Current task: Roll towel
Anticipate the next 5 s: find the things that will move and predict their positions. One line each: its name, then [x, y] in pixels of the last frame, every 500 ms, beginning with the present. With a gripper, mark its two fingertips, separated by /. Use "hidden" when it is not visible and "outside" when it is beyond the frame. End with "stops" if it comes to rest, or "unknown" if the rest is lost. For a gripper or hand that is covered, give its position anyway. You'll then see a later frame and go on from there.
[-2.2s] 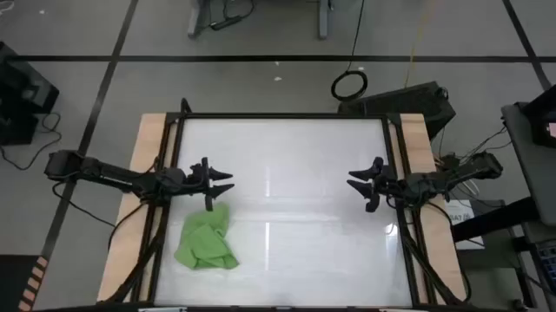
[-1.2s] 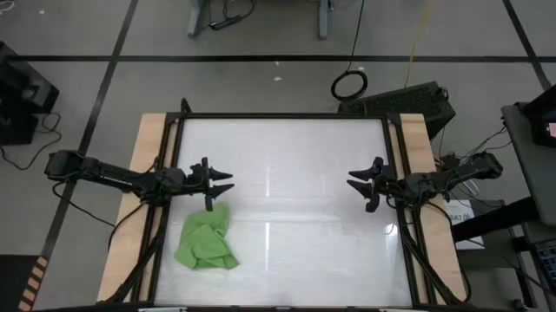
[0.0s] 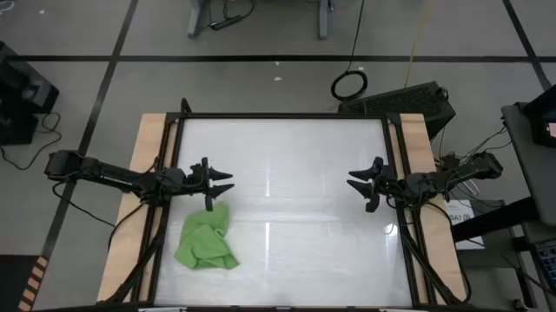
green towel: [206, 239] [206, 239] [206, 239] [206, 239] [206, 239] [206, 239] [206, 239] [206, 240] [206, 241] [208, 241] [229, 237]
robot's left gripper: [234, 177]/[235, 185] [234, 177]/[235, 185] [234, 177]/[235, 185] [234, 177]/[235, 185] [234, 176]/[235, 186] [237, 183]/[237, 193] [221, 219]/[217, 228] [228, 245]/[222, 254] [230, 250]/[226, 256] [230, 257]/[230, 257] [255, 240]/[255, 241]

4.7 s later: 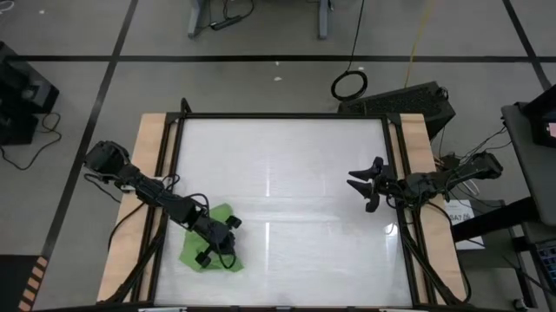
green towel: [210, 242] [242, 234] [265, 226] [279, 220] [280, 220] [287, 217] [294, 210] [295, 209] stops
robot's left gripper: [236, 253]/[235, 253] [266, 231]/[266, 231] [283, 218]/[283, 219] [283, 216]/[283, 216] [285, 210]/[285, 210] [295, 201]/[295, 201] [300, 192]/[300, 193] [300, 193]/[300, 194] [298, 193]/[298, 194] [298, 198]/[298, 200] [297, 194]/[296, 201]
robot's right gripper: [347, 180]/[349, 173] [347, 180]/[349, 173] [347, 180]/[349, 173] [348, 178]/[349, 172] [352, 174]/[353, 167] [342, 185]/[343, 178] [329, 190]/[330, 181] [307, 198]/[309, 186] [308, 194]/[309, 192] stops

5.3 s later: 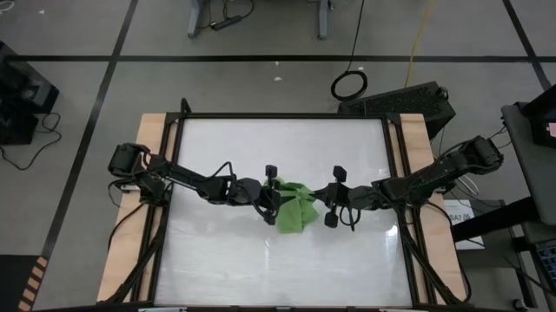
green towel: [293, 205] [293, 205] [294, 206] [295, 203] [297, 192] [295, 201] [298, 211] [301, 205] [297, 201] stops
robot's left gripper: [296, 189]/[296, 196] [296, 185]/[295, 192] [300, 187]/[300, 193] [297, 196]/[297, 196] [268, 192]/[268, 193] [242, 215]/[242, 215] [253, 205]/[252, 206] [260, 191]/[260, 191] [252, 178]/[252, 180] [264, 192]/[264, 202] [280, 210]/[278, 220]
robot's right gripper: [309, 193]/[309, 193] [309, 194]/[309, 194] [309, 194]/[309, 194] [312, 189]/[312, 189] [330, 172]/[330, 172] [354, 172]/[354, 172] [346, 166]/[346, 165] [343, 166]/[351, 157] [343, 172]/[347, 164] [343, 181]/[346, 175] [335, 188]/[338, 183]

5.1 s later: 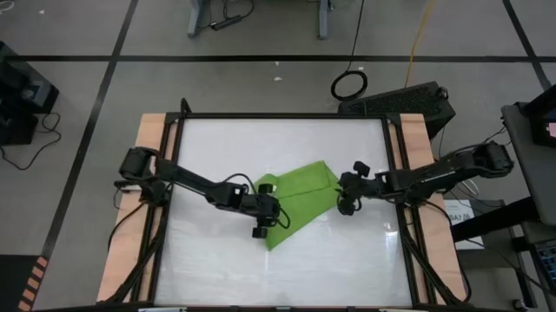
green towel: [297, 201] [293, 199] [289, 198] stops
robot's left gripper: [279, 209]/[278, 219] [271, 205]/[270, 213] [255, 202]/[254, 211] [255, 197]/[255, 206] [273, 180]/[275, 190] [272, 176]/[275, 184] [271, 177]/[272, 177] [272, 179]/[272, 180] [274, 179]/[274, 179] [273, 177]/[275, 183] [273, 175]/[276, 184]
robot's right gripper: [335, 189]/[337, 184] [333, 193]/[335, 190] [335, 196]/[335, 195] [335, 198]/[335, 197] [335, 202]/[335, 202] [334, 201]/[335, 201] [333, 201]/[334, 201] [332, 197]/[332, 190] [327, 196]/[326, 189] stops

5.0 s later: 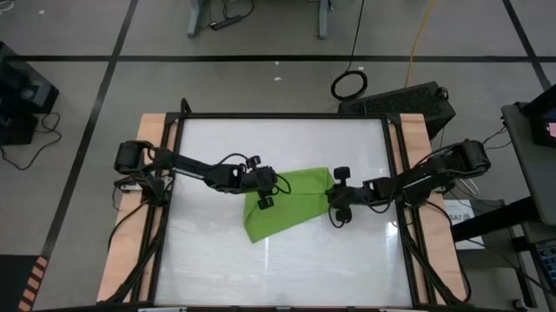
green towel: [288, 201] [288, 200] [288, 200] [289, 201] [291, 203] [293, 208] stops
robot's right gripper: [325, 192]/[325, 192] [325, 192]/[325, 192] [325, 192]/[325, 192] [326, 191]/[326, 191] [325, 193]/[325, 193] [333, 209]/[333, 207] stops

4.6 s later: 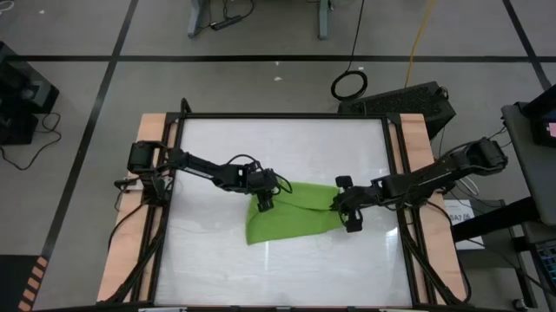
robot's left gripper: [270, 184]/[272, 193] [270, 184]/[272, 193] [269, 184]/[272, 193] [269, 184]/[272, 193] [269, 184]/[272, 193] [270, 183]/[272, 192] [278, 173]/[282, 183] [278, 170]/[282, 178] [283, 175]/[283, 175] [279, 180]/[281, 184] [280, 173]/[282, 178]

